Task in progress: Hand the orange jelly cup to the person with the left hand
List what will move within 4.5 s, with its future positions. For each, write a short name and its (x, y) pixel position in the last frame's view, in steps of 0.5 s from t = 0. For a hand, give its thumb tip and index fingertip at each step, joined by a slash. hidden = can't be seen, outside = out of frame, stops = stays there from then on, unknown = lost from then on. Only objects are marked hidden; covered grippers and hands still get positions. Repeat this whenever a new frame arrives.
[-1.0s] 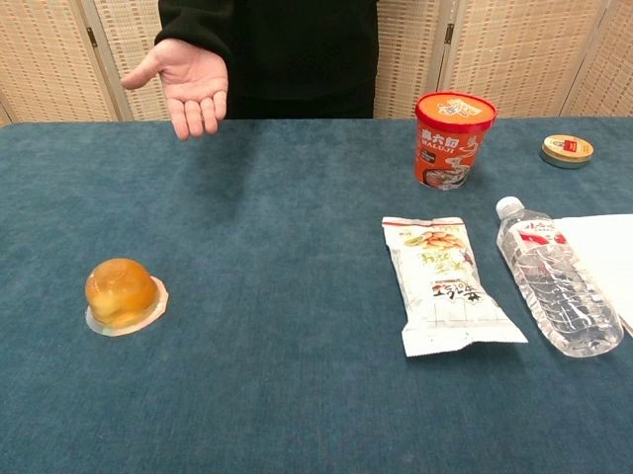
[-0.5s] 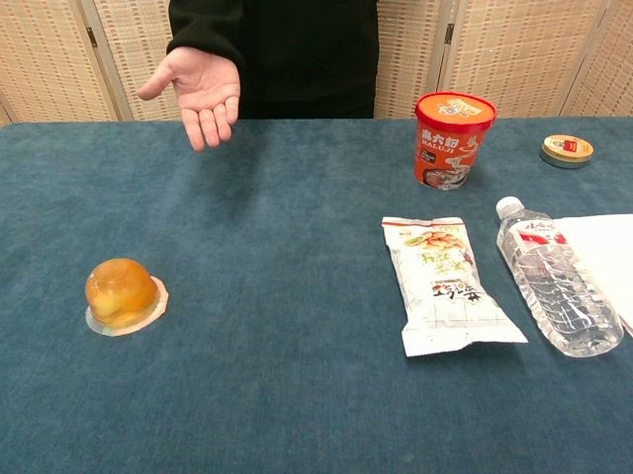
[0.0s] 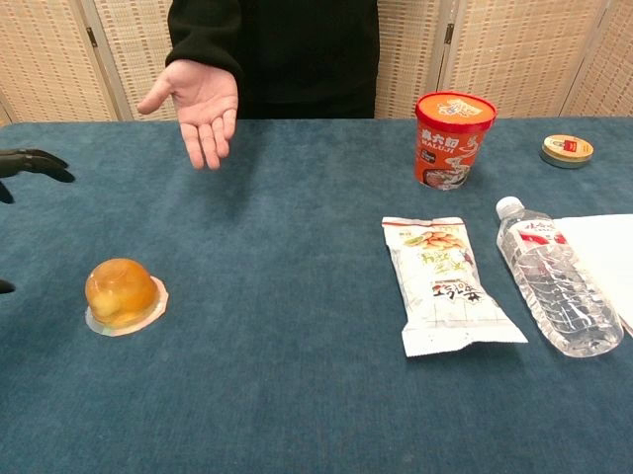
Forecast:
orange jelly cup: (125, 297) (125, 297) (124, 298) (118, 296) (117, 241) (168, 153) (204, 122) (205, 117) (200, 120) (194, 117)
left hand (five-fingered robot hand): (14, 288)/(73, 180) (84, 307)/(136, 225) (114, 318)/(153, 253) (116, 312)/(139, 263) (118, 254)/(135, 204) (172, 166)/(188, 118) (208, 136)/(238, 81) (201, 135)/(255, 52) (178, 145)/(241, 33) outside
hand (human hand) on the right: (139, 110)/(198, 167) (140, 119)/(200, 174) (139, 124)/(201, 179) (136, 127)/(197, 181) (129, 128)/(190, 185) (120, 124)/(184, 183) (126, 125)/(194, 174) (138, 128)/(198, 166) (136, 121)/(192, 168) (125, 119)/(186, 162)

